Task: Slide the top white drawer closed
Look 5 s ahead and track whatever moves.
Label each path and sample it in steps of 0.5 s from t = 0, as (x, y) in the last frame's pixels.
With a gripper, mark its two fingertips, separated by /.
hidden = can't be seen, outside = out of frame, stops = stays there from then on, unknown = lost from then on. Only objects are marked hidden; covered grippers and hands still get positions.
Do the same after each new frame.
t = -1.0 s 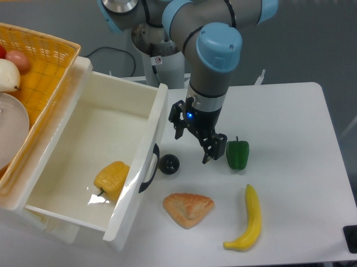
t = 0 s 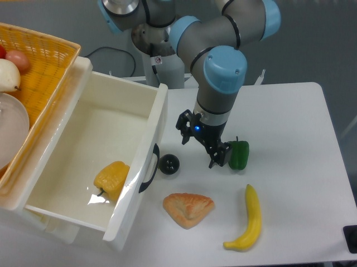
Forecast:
white drawer with black handle: (99, 157) (99, 157) (99, 157) (99, 157) (99, 157) (99, 157) (99, 157) (98, 157) (96, 157) (90, 156) (83, 155)
yellow bell pepper: (113, 180) (113, 180) (113, 180) (113, 180) (113, 180) (113, 180) (113, 180) (111, 180) (109, 180) (102, 180) (93, 176)
gripper: (209, 165)/(185, 143) (222, 169)/(195, 150) (231, 172)/(199, 161) (217, 186)/(185, 179) (214, 195)/(184, 187) (206, 194)/(177, 186) (194, 195)/(165, 186) (193, 195)/(164, 185) (191, 192)/(161, 182) (186, 189)/(156, 178) (178, 186)/(148, 175)

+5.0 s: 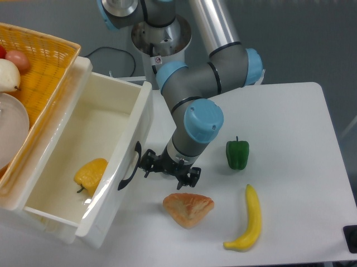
white drawer with black handle: (83, 155) (75, 153) (68, 151) (61, 149) (56, 148) (51, 146) (47, 145) (45, 144) stops
yellow bell pepper: (93, 176) (83, 173) (74, 170) (66, 168) (61, 166) hidden hidden hidden hidden hidden hidden
gripper: (178, 186)/(148, 175) (168, 184)/(138, 172) (160, 182)/(130, 170) (150, 182)/(121, 169) (145, 181)/(115, 167) (137, 180)/(108, 165) (134, 177)/(105, 162) (130, 176)/(101, 161) (130, 176)/(102, 161) (146, 182)/(117, 166) (189, 177)/(161, 158)

